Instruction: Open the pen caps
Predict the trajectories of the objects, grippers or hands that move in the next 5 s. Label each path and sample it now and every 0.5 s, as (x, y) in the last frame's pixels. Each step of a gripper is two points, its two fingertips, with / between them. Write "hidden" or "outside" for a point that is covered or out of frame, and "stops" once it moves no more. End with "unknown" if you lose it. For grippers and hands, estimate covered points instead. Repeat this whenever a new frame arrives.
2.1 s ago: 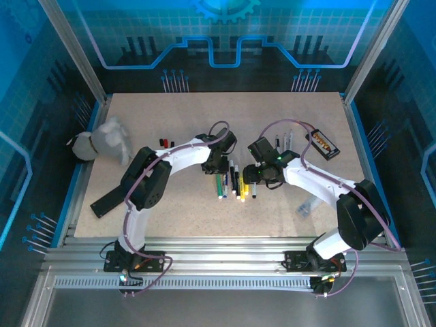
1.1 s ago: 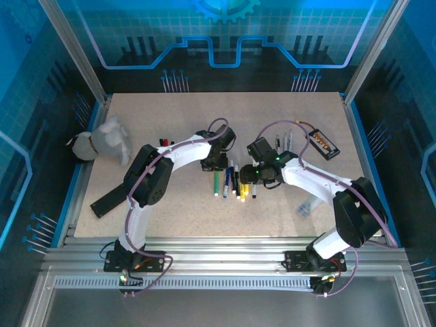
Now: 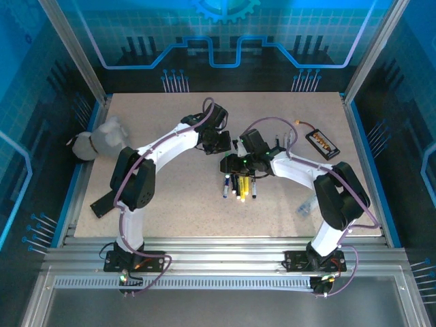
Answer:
green marker: (227, 162) (227, 164) (227, 166) (226, 181) (236, 180) (256, 149) (263, 149) (270, 150) (274, 150) stops
robot's left gripper: (226, 149)/(227, 149) (223, 150)/(230, 148) (223, 152)/(229, 151) (223, 148)/(225, 147) (208, 123)/(211, 122) (188, 137)/(190, 137) (179, 143)/(182, 143) (179, 144)/(181, 144) (177, 145)/(181, 145) (176, 144)/(180, 144) (174, 140)/(179, 140)
robot's right gripper: (221, 169)/(230, 170) (225, 171)/(226, 171) (224, 171)/(226, 172) (221, 174)/(222, 174) (236, 178)/(238, 178) (259, 150)/(261, 150) (266, 154)/(267, 154) (269, 154)/(274, 154) (272, 153)/(279, 153) stops

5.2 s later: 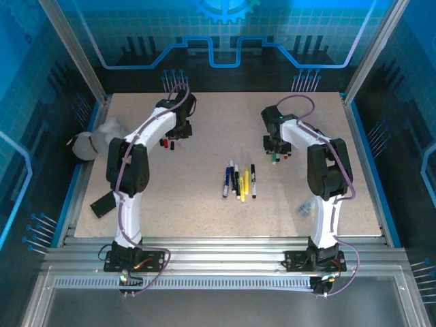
blue and white marker: (227, 183) (227, 183) (227, 183) (227, 183) (226, 183) (222, 176) (226, 169) (231, 165) (231, 165) (230, 166) (244, 159)
blue pen cap: (228, 171) (228, 171) (228, 171) (228, 171) (227, 171) (223, 165) hidden (230, 153) (230, 153) (228, 154) (216, 147)
robot's left gripper: (174, 137)/(180, 136) (215, 153)/(223, 153) (223, 165)/(231, 165) (223, 170)/(230, 170) (223, 170)/(229, 171) (224, 169)/(226, 169) (228, 153)/(230, 153) (231, 150)/(232, 150) (228, 151)/(234, 150) (230, 150)/(232, 149) (209, 117)/(211, 116)
robot's right gripper: (272, 152)/(279, 152) (257, 160)/(269, 160) (252, 171)/(264, 171) (251, 171)/(263, 170) (252, 170)/(264, 170) (247, 169)/(258, 169) (228, 164)/(240, 165) (224, 169)/(230, 170) (227, 170)/(229, 171) (226, 170)/(228, 170) (238, 202)/(241, 202)

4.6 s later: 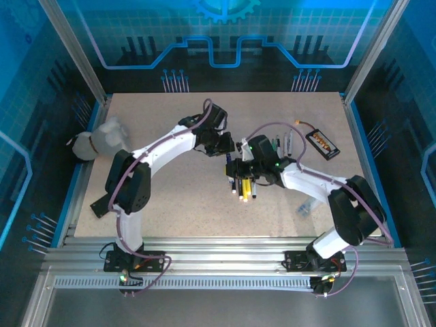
blue and white marker: (230, 166) (248, 157) (261, 150) (266, 149) (269, 151) (271, 152) (270, 153) hidden hidden hidden hidden
blue pen cap: (228, 154) (212, 146) (199, 143) (189, 149) (187, 151) (187, 152) (184, 152) hidden hidden hidden hidden
robot's left gripper: (228, 150)/(230, 149) (211, 121)/(213, 121) (195, 144)/(197, 144) (187, 149)/(189, 149) (183, 149)/(189, 150) (181, 147)/(187, 147) (187, 133)/(195, 132) (225, 148)/(233, 148) (225, 153)/(233, 153) (227, 158)/(235, 158) (228, 162)/(236, 163)
robot's right gripper: (225, 172)/(227, 172) (244, 187)/(247, 187) (257, 149)/(260, 150) (264, 154)/(266, 154) (267, 156)/(272, 156) (269, 156)/(276, 155) (269, 145)/(280, 144) (254, 174)/(267, 174) (252, 175)/(264, 175) stops

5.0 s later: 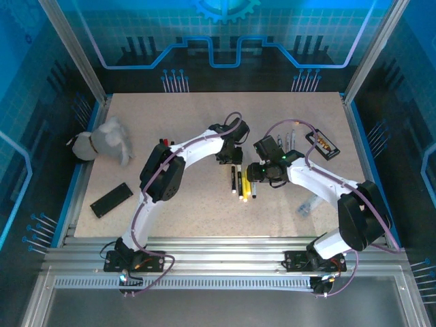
black marker with white ends: (234, 176) (232, 176) (230, 176) (231, 171) (233, 165) (233, 166) (233, 166) (232, 169) (235, 188) (251, 174) (263, 158)
white pen cap: (234, 163) (232, 163) (230, 163) hidden hidden hidden hidden hidden hidden (195, 150) (192, 152)
robot's left gripper: (228, 162)/(236, 162) (227, 164)/(233, 164) (228, 163)/(230, 163) (223, 157)/(225, 156) (231, 150)/(232, 150) (229, 151)/(233, 150) (229, 151)/(234, 150) (229, 150)/(232, 150) (216, 123)/(217, 123) (199, 141)/(200, 141) (189, 151)/(190, 151)
robot's right gripper: (252, 176)/(264, 176) (251, 175)/(263, 175) (248, 176)/(260, 177) (235, 176)/(246, 177) (227, 172)/(234, 173) (229, 173)/(231, 174) (229, 173)/(231, 174) (227, 173)/(229, 173) (224, 209)/(226, 209) (250, 170)/(252, 170) (262, 166)/(264, 166)

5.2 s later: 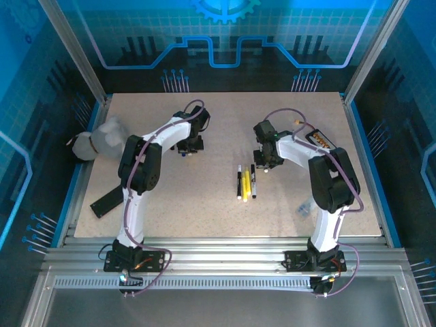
black marker with white ends: (239, 182) (239, 182) (239, 182) (239, 182) (239, 182) (239, 182) (239, 182) (236, 182) (235, 178) (236, 170) (236, 169)
white pen cap: (240, 168) (240, 168) (240, 168) (240, 168) (240, 168) (240, 168) (238, 168) (237, 168) (236, 164) (236, 156) (235, 154)
robot's left gripper: (188, 152)/(190, 152) (187, 150)/(192, 150) (188, 148)/(193, 148) (195, 137)/(202, 137) (216, 153)/(223, 153) (229, 166)/(236, 167) (233, 167)/(240, 168) (233, 168)/(239, 168) (232, 166)/(233, 166) (234, 154)/(234, 154) (235, 153)/(237, 153)
robot's right gripper: (262, 164)/(265, 164) (266, 162)/(270, 161) (267, 161)/(273, 160) (264, 147)/(273, 147) (249, 171)/(259, 171) (249, 176)/(260, 175) (254, 176)/(265, 176) (254, 175)/(265, 175) (247, 176)/(258, 176) (232, 178)/(243, 180) (235, 180)/(235, 180)

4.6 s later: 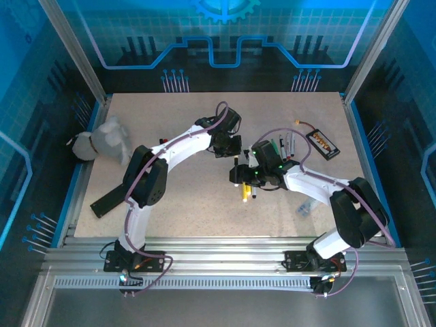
black marker with white ends: (236, 169) (236, 169) (236, 170) (245, 184) (255, 168) (261, 157) (266, 162) stops
white pen cap: (236, 155) (235, 154) (235, 154) hidden (206, 158) (204, 159) (200, 159) (198, 159) (198, 159) hidden hidden
robot's left gripper: (235, 153)/(236, 153) (233, 154)/(239, 153) (235, 154)/(237, 154) (214, 116)/(216, 116) (210, 156)/(212, 156) (202, 158)/(204, 158) (198, 155)/(206, 155) (201, 148)/(209, 148) (233, 161)/(242, 161) (236, 168)/(245, 168) (237, 174)/(245, 175)
robot's right gripper: (231, 178)/(241, 180) (234, 179)/(235, 179) (233, 178)/(235, 179) (241, 217)/(243, 217) (257, 169)/(259, 169) (259, 166)/(261, 166) (264, 168)/(271, 167) (265, 161)/(274, 160) (262, 174)/(273, 174) stops

